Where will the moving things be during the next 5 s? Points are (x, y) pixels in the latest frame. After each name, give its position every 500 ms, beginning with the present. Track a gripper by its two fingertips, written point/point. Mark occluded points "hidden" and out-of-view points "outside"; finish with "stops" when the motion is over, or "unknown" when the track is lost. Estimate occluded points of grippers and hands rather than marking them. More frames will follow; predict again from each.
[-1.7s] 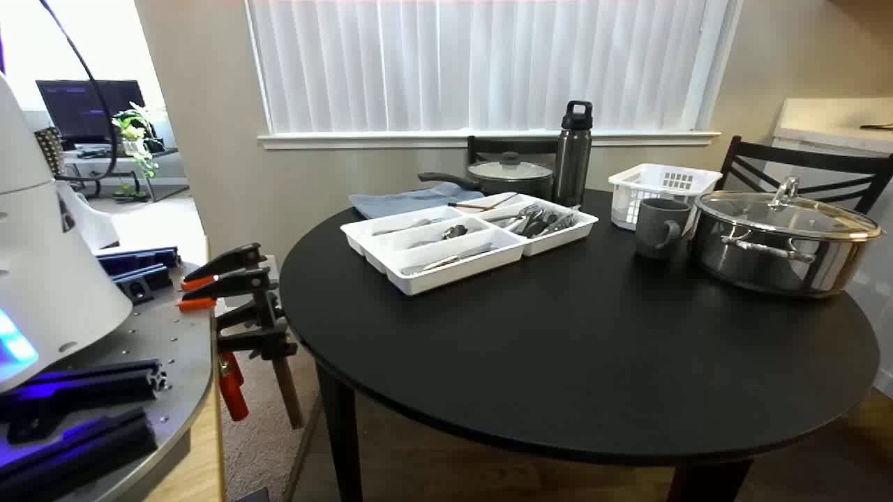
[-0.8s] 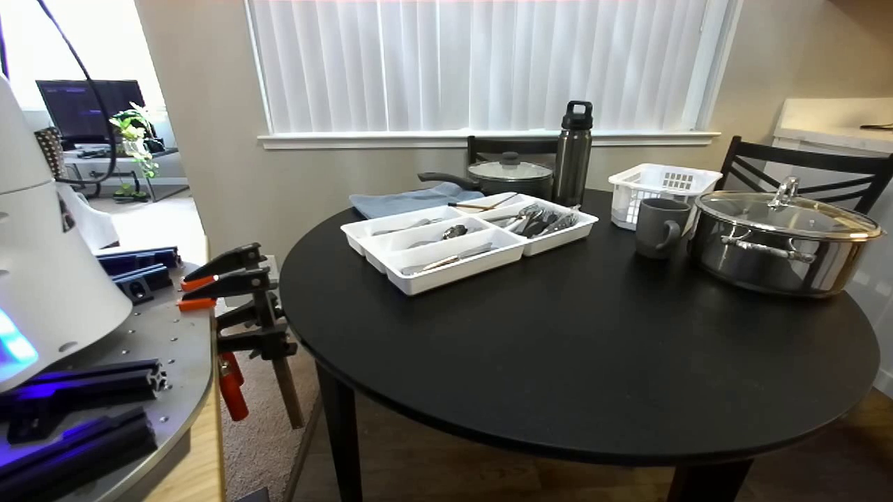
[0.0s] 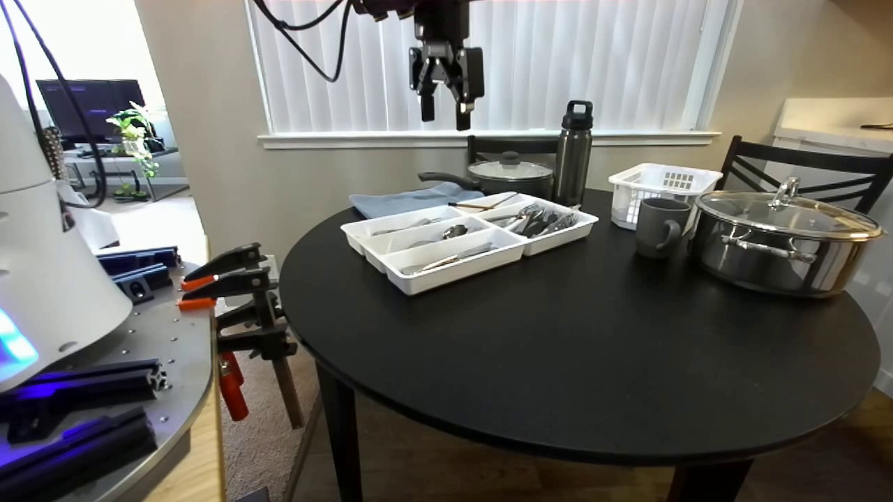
gripper: (462, 130)/(430, 122) (462, 141)/(430, 132) (451, 165)/(421, 155) (438, 203)/(406, 193) (433, 213)/(398, 206) (429, 210)/(397, 201) (431, 220)/(401, 210) (433, 226)/(404, 215) (434, 218)/(404, 202) (424, 218)/(393, 200) (438, 221)/(402, 210)

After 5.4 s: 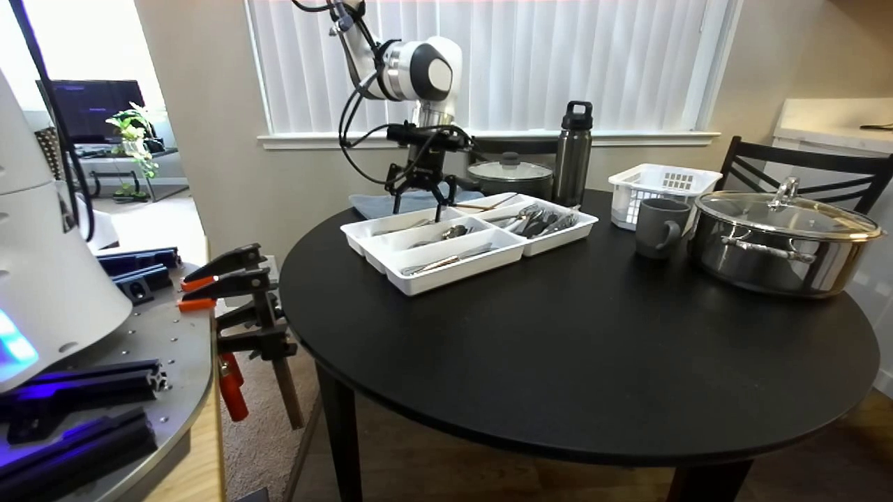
silver fork: (407, 226) (407, 226) (407, 226) (408, 226) (408, 226) (408, 224) (404, 211) (405, 192) (426, 174) (465, 182) (493, 220)
gripper: (436, 223)/(399, 215) (435, 223)/(398, 216) (437, 224)/(400, 218) (437, 229)/(402, 223) (430, 234)/(411, 230) (425, 221)/(422, 220) (421, 196)/(419, 196) (426, 180)/(425, 180) (451, 159)/(449, 158) (496, 168)/(494, 168) (546, 205)/(544, 205)

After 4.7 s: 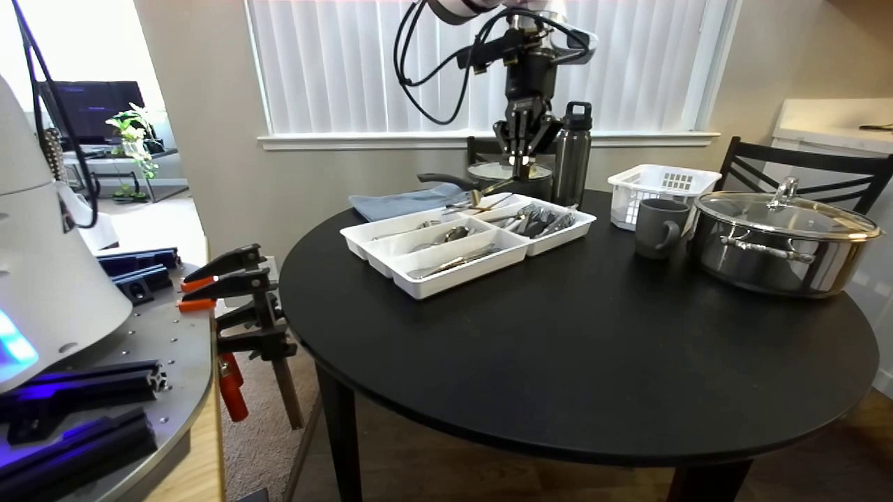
silver fork: (486, 191) (500, 246) (513, 283) (522, 291) (529, 294) (536, 296) stops
gripper: (521, 181)/(520, 181) (557, 227)/(555, 227) (550, 268)/(548, 267) (560, 270)/(550, 267) (555, 246)/(527, 238) (501, 203)/(469, 194) (466, 211)/(443, 195) (460, 225)/(445, 203) (464, 230)/(452, 207) (467, 233)/(458, 209) (467, 235)/(460, 211)

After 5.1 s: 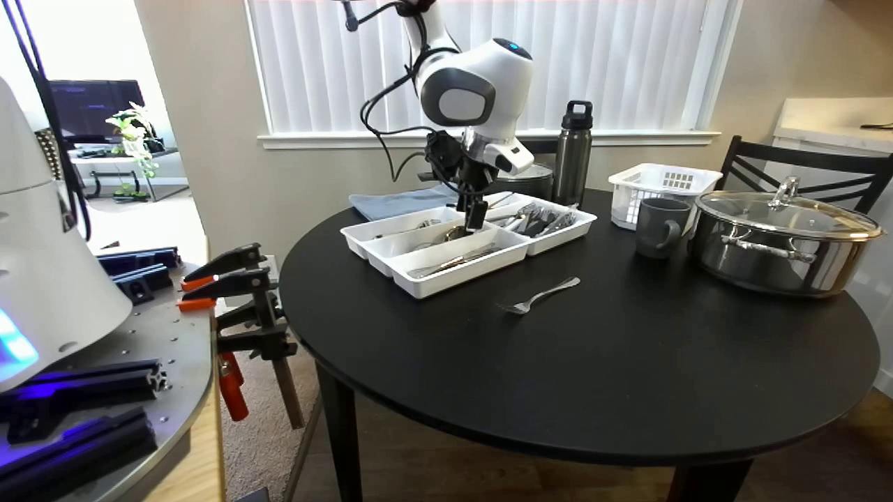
silver spoon: (442, 238) (442, 238) (437, 238) (433, 240) (431, 240) (440, 227) (452, 201) (456, 186) (456, 179) (456, 173) (450, 166)
silver spoon: (446, 237) (446, 237) (438, 240) (435, 240) (433, 241) (437, 231) (446, 220) (455, 218) (463, 220) (471, 223) (476, 226)
gripper: (466, 237)/(460, 213) (470, 237)/(468, 221) (467, 238)/(466, 231) (464, 241)/(458, 230) (459, 248)/(456, 244) (465, 228)/(464, 227) (468, 190)/(467, 189) (460, 188)/(459, 187) (460, 181)/(458, 181) (461, 150)/(459, 150) (458, 141)/(457, 141)

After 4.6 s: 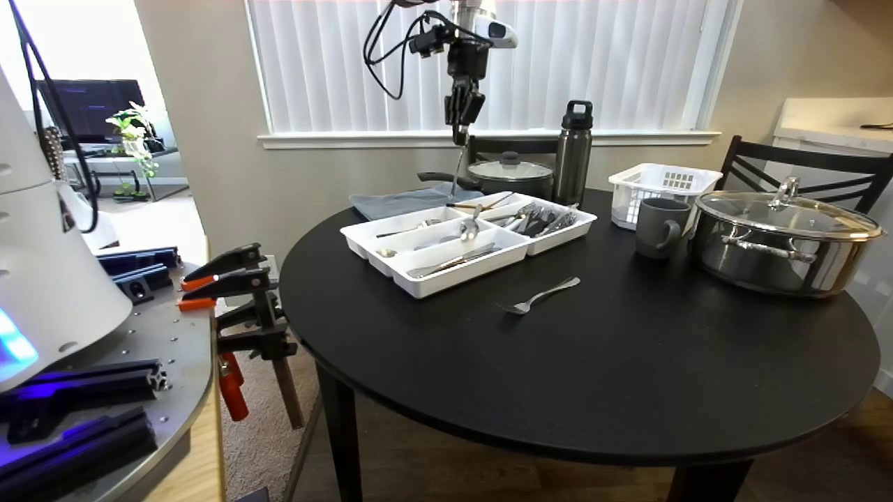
silver spoon: (456, 172) (448, 165) (440, 159) (444, 180) (456, 220) (468, 260) (493, 272) (513, 283) (519, 281) stops
gripper: (460, 146)/(458, 146) (458, 141)/(456, 141) (450, 133)/(449, 133) (439, 127)/(437, 128) (467, 162)/(465, 164) (481, 229)/(480, 230) (505, 246)/(504, 247) (527, 255)/(526, 255) (528, 257)/(523, 255) (514, 223)/(502, 218) (475, 215)/(452, 209)

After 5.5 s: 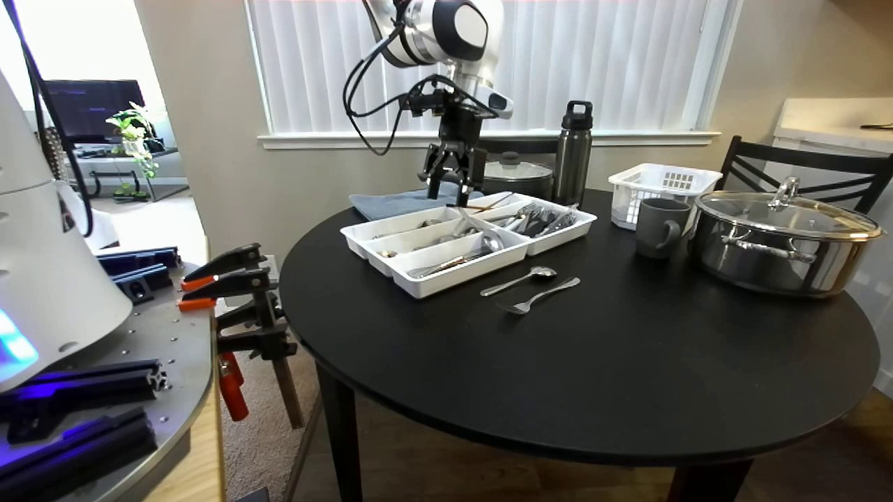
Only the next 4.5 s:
gripper: (460, 207)/(434, 200) (458, 212)/(432, 205) (467, 231)/(438, 222) (466, 241)/(436, 229) (462, 243)/(437, 226) (463, 247)/(442, 228) (460, 255)/(448, 239) (450, 266)/(444, 258) (450, 277)/(441, 266) (450, 271)/(445, 266)

